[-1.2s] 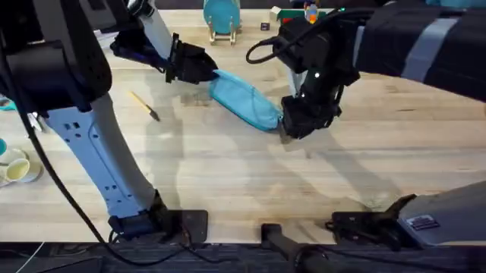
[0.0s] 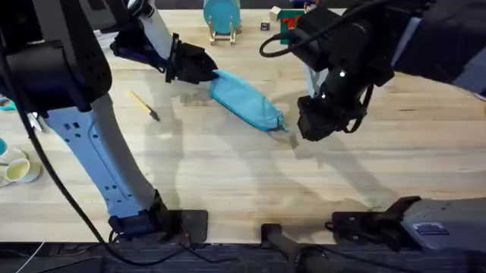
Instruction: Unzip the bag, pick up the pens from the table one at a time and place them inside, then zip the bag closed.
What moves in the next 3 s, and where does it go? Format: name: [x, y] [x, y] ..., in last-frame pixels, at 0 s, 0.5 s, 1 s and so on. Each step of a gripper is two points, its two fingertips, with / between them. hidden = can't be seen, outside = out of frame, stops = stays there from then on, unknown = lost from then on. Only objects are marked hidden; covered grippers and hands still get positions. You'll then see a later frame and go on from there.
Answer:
robot's left gripper: [218, 71]/[218, 72] [218, 72]/[218, 72] [219, 63]/[217, 80] [219, 58]/[217, 85] [213, 49]/[209, 74] [196, 32]/[195, 63] [164, 35]/[179, 61]
robot's right gripper: [314, 137]/[314, 137] [295, 141]/[333, 132] [293, 130]/[334, 122] [289, 115]/[331, 108] [288, 112]/[330, 103] [288, 111]/[330, 103] [287, 107]/[329, 97]

